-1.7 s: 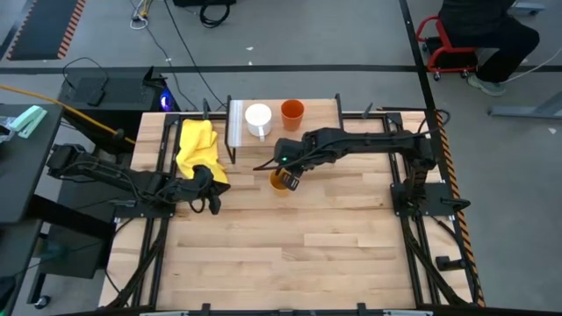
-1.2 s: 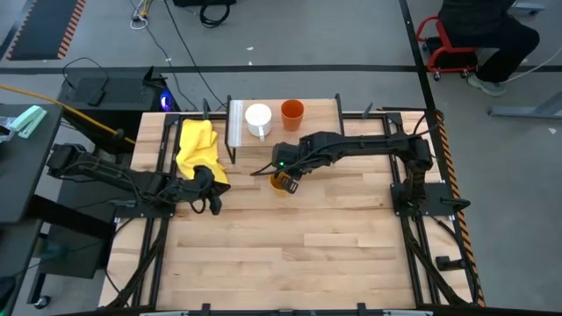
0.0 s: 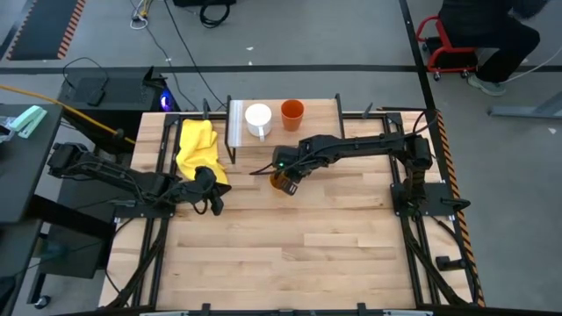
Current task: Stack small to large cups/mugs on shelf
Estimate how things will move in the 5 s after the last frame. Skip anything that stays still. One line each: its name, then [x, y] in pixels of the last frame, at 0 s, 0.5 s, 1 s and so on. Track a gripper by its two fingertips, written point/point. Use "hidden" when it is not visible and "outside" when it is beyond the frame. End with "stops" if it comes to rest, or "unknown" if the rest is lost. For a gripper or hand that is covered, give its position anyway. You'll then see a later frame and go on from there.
yellow-orange plastic cup: [280, 183] [279, 183] [282, 184] [285, 184] [288, 183] [295, 176] [301, 155] [309, 130] [320, 112] stops
robot's right gripper: [290, 175]/[293, 171] [288, 175]/[291, 171] [289, 178]/[292, 174] [291, 178]/[293, 175] [293, 175]/[293, 174] [303, 167]/[303, 167] [307, 147]/[307, 147] [317, 121]/[317, 121] [328, 105]/[328, 104] stops

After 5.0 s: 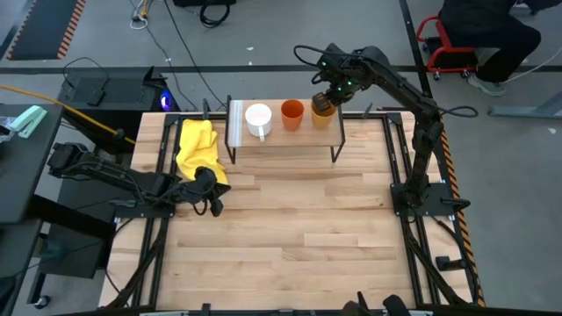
robot's left gripper: [230, 187]/[231, 187] [230, 187]/[231, 188] [230, 187]/[231, 188] [230, 187]/[231, 188] [230, 187]/[231, 188] [231, 187]/[231, 187] [231, 187]/[231, 188] [231, 187]/[231, 188] [231, 187]/[231, 188] [232, 190]/[232, 190] [236, 218]/[235, 220]
robot's right gripper: [332, 103]/[332, 103] [332, 105]/[332, 105] [331, 106]/[334, 104] [338, 99]/[342, 97] [349, 95]/[353, 93] [353, 108]/[356, 104] [349, 135]/[351, 131] [355, 159]/[358, 154] [355, 206]/[356, 201] [348, 229]/[348, 224] [354, 248]/[352, 243]

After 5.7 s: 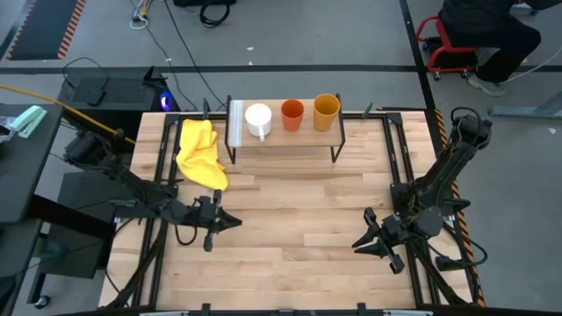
robot's left gripper: [242, 222]/[242, 224] [233, 211]/[233, 212] [221, 204]/[221, 206] [214, 199]/[214, 201] [205, 193]/[205, 195] [201, 191]/[201, 192] [204, 194]/[204, 195] [207, 197]/[207, 199] [210, 199]/[209, 201] [210, 196]/[209, 198] [212, 179]/[212, 180]
robot's right gripper: [354, 252]/[352, 247] [361, 250]/[358, 245] [366, 243]/[363, 238] [378, 233]/[374, 229] [388, 225]/[384, 221] [398, 216]/[394, 212] [403, 207]/[399, 203] [397, 220]/[392, 216] [404, 225]/[399, 221] [389, 216]/[386, 212] [372, 196]/[370, 191]

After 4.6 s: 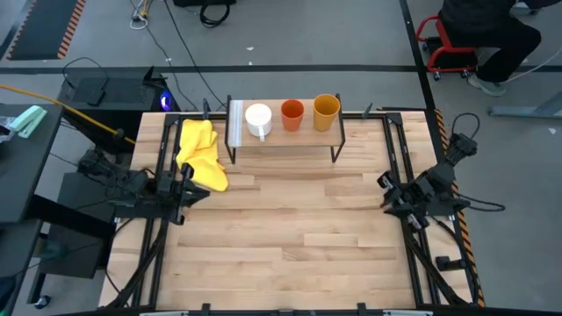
robot's left gripper: [210, 193]/[210, 195] [212, 175]/[212, 177] [217, 175]/[217, 177] stops
robot's right gripper: [384, 213]/[381, 208] [369, 194]/[367, 189] [359, 184]/[359, 180] [353, 185]/[353, 181] stops

